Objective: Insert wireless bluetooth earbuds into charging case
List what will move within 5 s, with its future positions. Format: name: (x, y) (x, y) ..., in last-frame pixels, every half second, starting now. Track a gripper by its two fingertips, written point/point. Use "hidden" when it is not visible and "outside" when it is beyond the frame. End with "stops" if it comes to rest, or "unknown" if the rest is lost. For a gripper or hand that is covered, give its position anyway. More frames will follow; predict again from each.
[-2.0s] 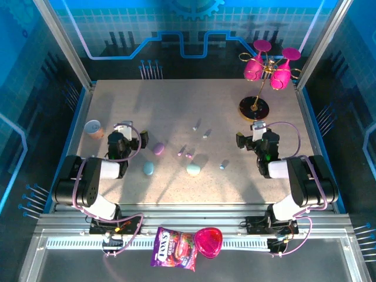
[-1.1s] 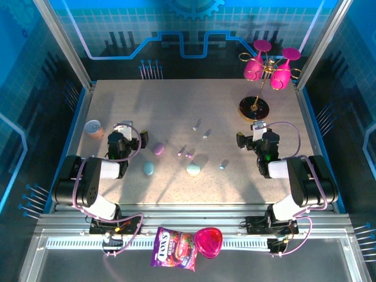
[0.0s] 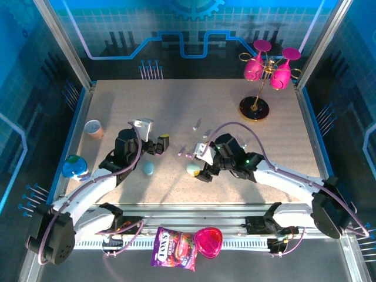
mint green charging case: (193, 169) (193, 169) (193, 169) (193, 168) (196, 159) (201, 153) (201, 156) stops
robot's left gripper: (148, 127)/(167, 135) (145, 134)/(165, 140) (145, 135)/(164, 142) (144, 135)/(164, 142) (152, 139)/(169, 149) (179, 142)/(186, 161) (197, 153)/(197, 172) (200, 156)/(200, 169) (202, 156)/(201, 166) (203, 158)/(202, 165) (203, 159)/(202, 166)
robot's right gripper: (195, 168)/(204, 148) (197, 174)/(200, 160) (194, 172)/(197, 159) (195, 171)/(196, 163) (198, 161)/(200, 153) (205, 152)/(206, 145) (204, 159)/(205, 151) (204, 159)/(204, 151) (204, 159)/(204, 150) (204, 160)/(205, 151) (205, 160)/(207, 143)

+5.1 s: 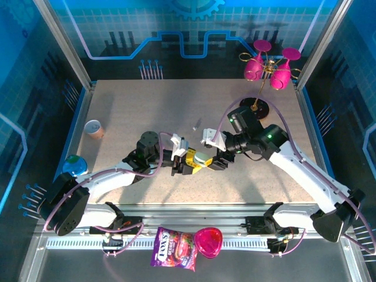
mint green charging case: (202, 159) (200, 160) (195, 156) (190, 150) (185, 144) stops
mint green earbud: hidden (205, 136) (205, 136) (205, 136) (205, 136) (205, 136) (205, 136) hidden hidden hidden (209, 143)
robot's left gripper: (202, 159)/(202, 166) (201, 162)/(201, 169) (197, 155)/(198, 162) (196, 153)/(197, 160) (186, 145)/(189, 151) (182, 144)/(185, 151) (183, 146)/(185, 152) stops
robot's right gripper: (205, 158)/(208, 141) (205, 150)/(213, 127) (205, 145)/(215, 124) (201, 145)/(213, 127) (209, 126)/(222, 117) (208, 128)/(216, 129) (201, 126)/(209, 125) (198, 134)/(205, 131) (201, 137)/(209, 135) (205, 137)/(214, 134) (202, 136)/(212, 134)

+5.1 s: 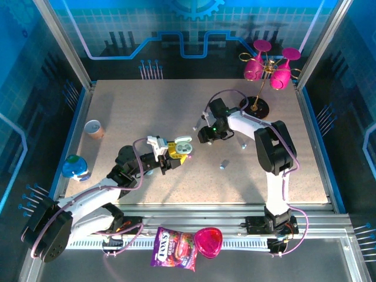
mint green earbud: (209, 143) (209, 145) (209, 147) (208, 147) (207, 147) (207, 148) (206, 148) (205, 149) (204, 150) hidden hidden
robot's right gripper: (202, 138)/(212, 135) (198, 142)/(207, 139) (199, 142)/(208, 139) (210, 141)/(216, 143) (207, 141)/(211, 143) (206, 140)/(210, 142) (207, 141)/(209, 142) (203, 142)/(207, 144) (203, 145)/(207, 146) (204, 146)/(207, 146) (215, 131)/(218, 131)

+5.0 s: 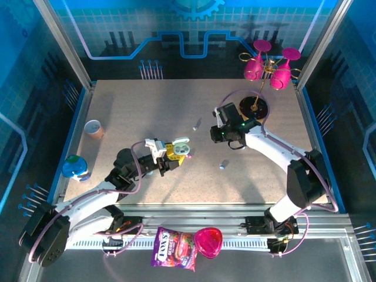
mint green charging case: (181, 147) (185, 143) (190, 138) (193, 136) (196, 134) (195, 134) (192, 135) (189, 137) (185, 139) stops
robot's left gripper: (181, 148)/(184, 154) (185, 147)/(188, 153) (191, 139)/(194, 145) (196, 133)/(200, 138) (197, 134)/(200, 139) (197, 133)/(200, 139) (196, 133)/(200, 139) (189, 137)/(192, 143) (184, 140)/(188, 146) (186, 142)/(189, 148) (186, 142)/(190, 149)
robot's right gripper: (215, 131)/(218, 131) (223, 129)/(225, 129) (214, 130)/(216, 130) (199, 133)/(202, 133) (196, 130)/(198, 130) (193, 130)/(196, 130) (192, 130)/(203, 128) (217, 125)/(227, 126) (198, 124)/(206, 126) (189, 124)/(197, 124) (188, 125)/(194, 124)

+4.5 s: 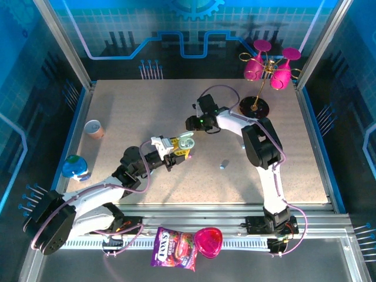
mint green charging case: (186, 142) (186, 142) (186, 142) (186, 142) (189, 140) (191, 137) (193, 137) (193, 136) (193, 134) stops
robot's left gripper: (186, 142)/(189, 148) (186, 142)/(190, 149) (186, 142)/(190, 149) (186, 142)/(190, 148) (188, 141)/(192, 146) (191, 139)/(195, 144) (193, 140)/(197, 145) (194, 139)/(198, 144) (195, 138)/(198, 143) stops
robot's right gripper: (189, 124)/(197, 124) (188, 125)/(194, 124) (190, 125)/(193, 125) (195, 129)/(198, 129) (212, 123)/(215, 122) (201, 132)/(204, 130) (200, 130)/(202, 129) (199, 131)/(202, 129) (198, 130)/(201, 128) (197, 131)/(202, 128) (198, 131)/(206, 126)

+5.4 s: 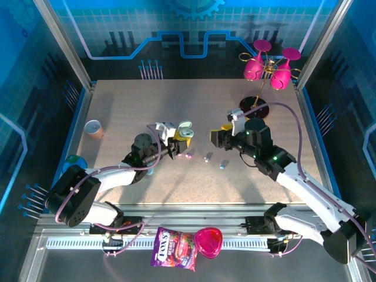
mint green charging case: (186, 130) (181, 133) (179, 134) (179, 134) (173, 132) (166, 129) stops
mint green earbud: (189, 133) (183, 135) (182, 136) (182, 136) (176, 134) (169, 131) stops
mint green earbud: (206, 159) (206, 159) (206, 159) (205, 163) hidden hidden hidden hidden hidden hidden (206, 167)
robot's left gripper: (186, 133)/(190, 137) (181, 135)/(185, 139) (179, 135)/(183, 141) (179, 135)/(183, 141) (179, 136)/(183, 141) (166, 131)/(171, 136) stops
robot's right gripper: (213, 127)/(223, 124) (215, 145)/(222, 147) (200, 149)/(207, 150) (200, 156)/(208, 156) (202, 159)/(211, 157) (201, 164)/(205, 158) (197, 168)/(201, 158) (198, 171)/(204, 161) (203, 167)/(207, 161) (201, 167)/(207, 161) (201, 163)/(206, 160)

